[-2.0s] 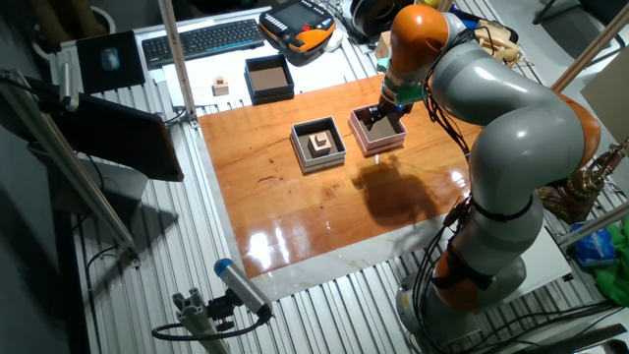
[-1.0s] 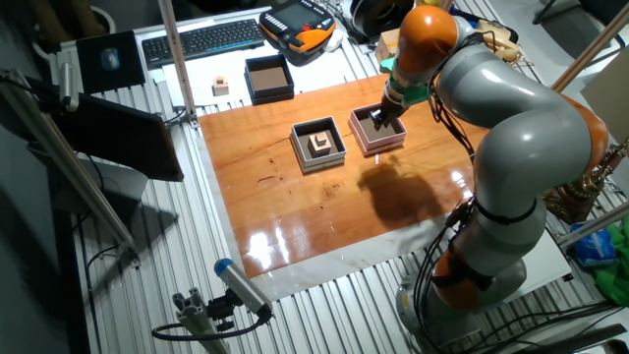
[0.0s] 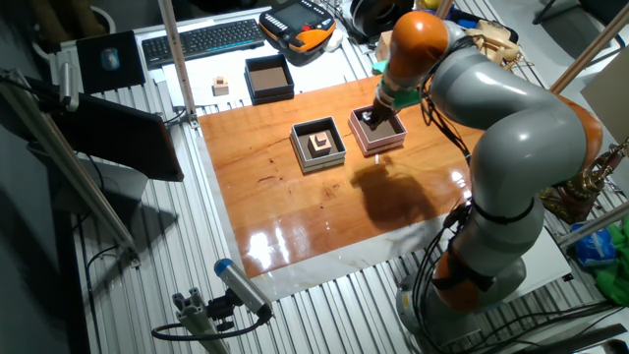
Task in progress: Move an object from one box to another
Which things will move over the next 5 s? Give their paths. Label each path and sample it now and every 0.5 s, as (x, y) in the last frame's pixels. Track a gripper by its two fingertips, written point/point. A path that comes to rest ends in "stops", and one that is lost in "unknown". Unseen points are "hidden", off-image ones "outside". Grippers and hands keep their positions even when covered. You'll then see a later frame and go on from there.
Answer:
gripper: (373, 128)/(373, 128) (360, 131)/(360, 131) (353, 135)/(353, 135) (348, 136)/(348, 136) (347, 135)/(347, 135) (348, 135)/(348, 135) (344, 135)/(344, 135) (332, 138)/(332, 138) (326, 139)/(326, 139) (322, 136)/(322, 136) (321, 134)/(321, 134)

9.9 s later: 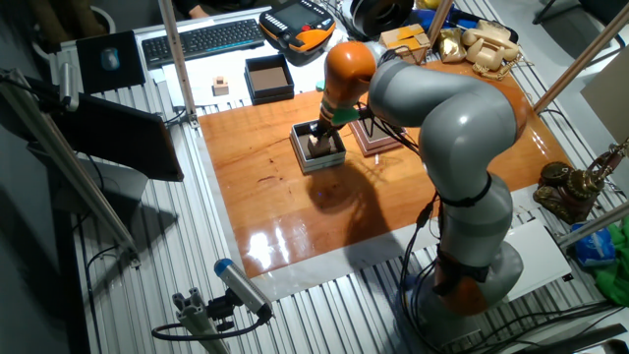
small wooden cube: (322, 138) (332, 134) (345, 133) (356, 133) (357, 132) (357, 132) (362, 131) (374, 127) (382, 128) stops
gripper: (319, 138)/(327, 136) (328, 132)/(336, 130) (342, 134)/(349, 132) (351, 131)/(359, 128) (351, 131)/(359, 128) (351, 131)/(359, 128) (355, 130)/(363, 127) (366, 127)/(374, 124) (375, 126)/(383, 123) (380, 128)/(387, 125) (380, 128)/(387, 126)

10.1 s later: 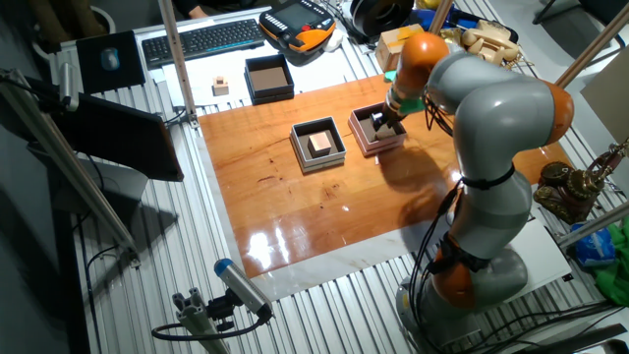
gripper: (374, 130)/(386, 128) (374, 123)/(379, 122) (367, 118)/(367, 118) (353, 124)/(353, 124) (348, 129)/(348, 129) (348, 129)/(348, 129) (346, 131)/(346, 131) (336, 133)/(336, 133) (327, 136)/(327, 136) (320, 137)/(323, 136) (316, 138)/(329, 135)

